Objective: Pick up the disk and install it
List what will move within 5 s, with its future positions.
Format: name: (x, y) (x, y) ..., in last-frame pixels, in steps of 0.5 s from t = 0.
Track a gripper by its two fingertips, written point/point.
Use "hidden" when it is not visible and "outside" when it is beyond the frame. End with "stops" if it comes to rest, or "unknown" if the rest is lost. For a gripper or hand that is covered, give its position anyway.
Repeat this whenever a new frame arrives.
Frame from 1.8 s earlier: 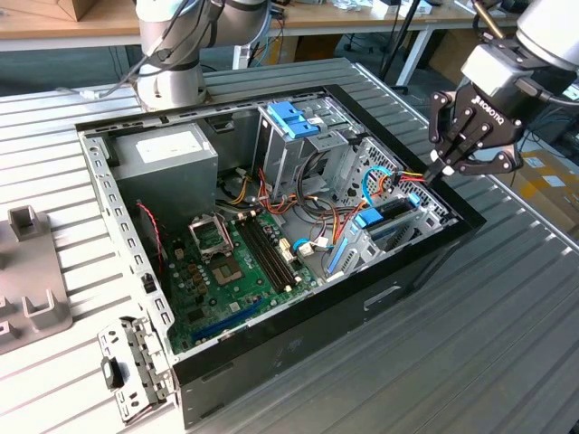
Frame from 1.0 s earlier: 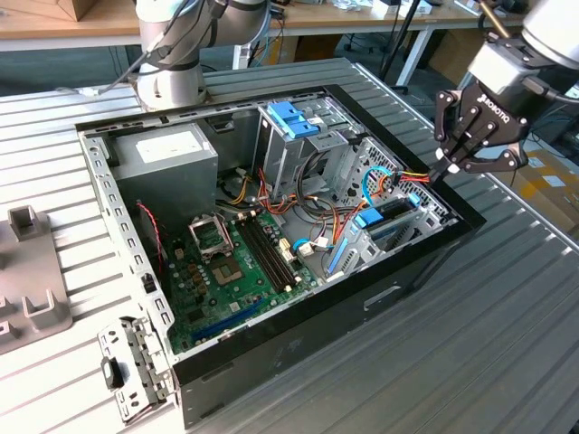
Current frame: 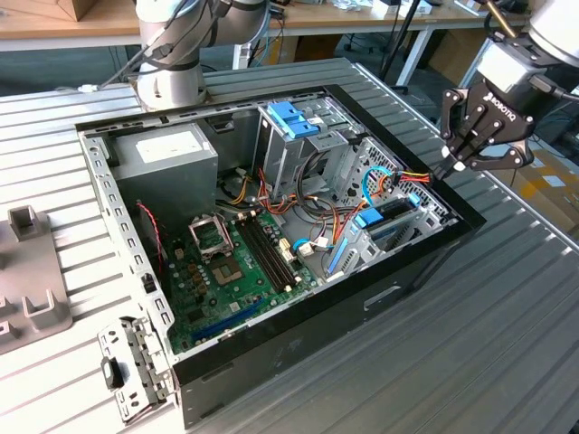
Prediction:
gripper: (444, 170)/(444, 170) (448, 168)/(448, 169) (452, 166)/(452, 167) (457, 164)/(457, 165) (460, 163)/(460, 163) (460, 163)/(460, 163) (460, 163)/(460, 163) (458, 164)/(458, 164) (450, 167)/(451, 167) (444, 170)/(444, 170) (444, 170)/(444, 170)

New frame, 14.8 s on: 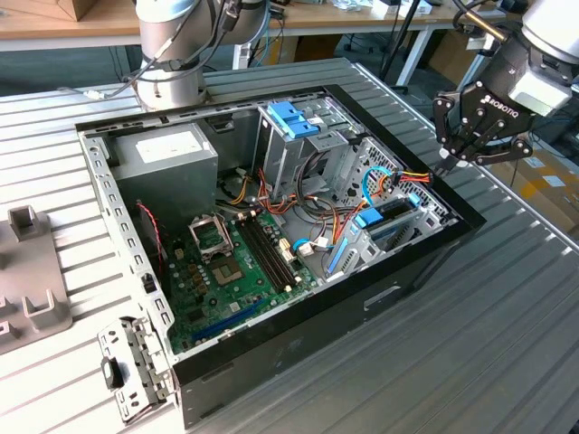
gripper: (442, 168)/(443, 168) (442, 168)/(443, 168) (442, 169)/(443, 169) (442, 169)/(443, 169) (442, 169)/(443, 169) (442, 170)/(443, 170) (442, 170)/(443, 170) (441, 169)/(444, 171) (433, 170)/(451, 177) stops

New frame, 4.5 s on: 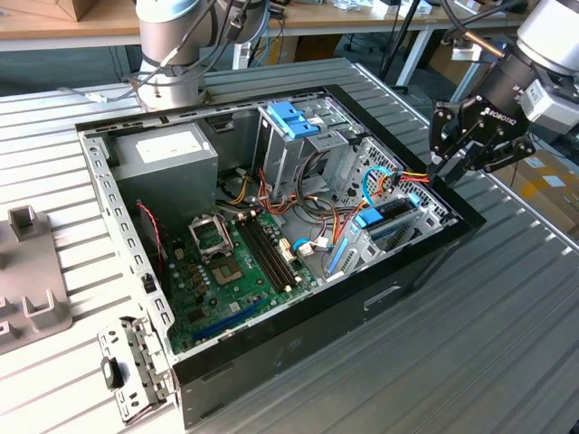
gripper: (433, 171)/(450, 178) (433, 171)/(451, 178) (433, 172)/(450, 178) (431, 172)/(448, 178) (427, 170)/(444, 176) (427, 170)/(444, 176) (426, 170)/(443, 177) (426, 172)/(443, 178) (427, 173)/(443, 179) (430, 174)/(440, 178) (432, 175)/(438, 177)

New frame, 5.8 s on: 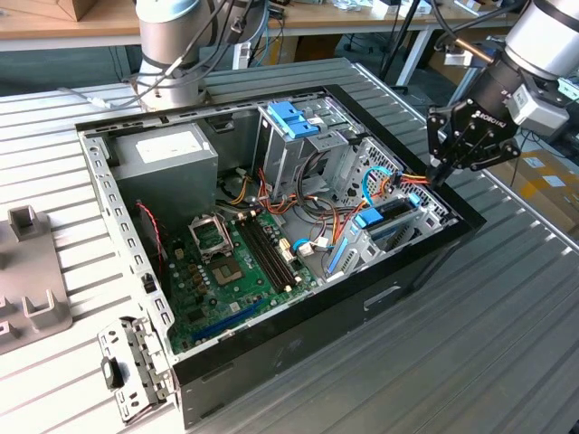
black power cable connector: (431, 181) (432, 180) (429, 181) (427, 182) (426, 183) (424, 183) (421, 184) (418, 185) (415, 187) (412, 188) (409, 189)
gripper: (432, 174)/(438, 176) (433, 172)/(439, 174) (432, 173)/(438, 175) (429, 174)/(435, 176) (428, 175)/(434, 177) (426, 175)/(432, 178) (423, 177)/(429, 179) (419, 179)/(425, 181) (416, 180)/(421, 181) (413, 181)/(418, 183) (411, 183)/(416, 185)

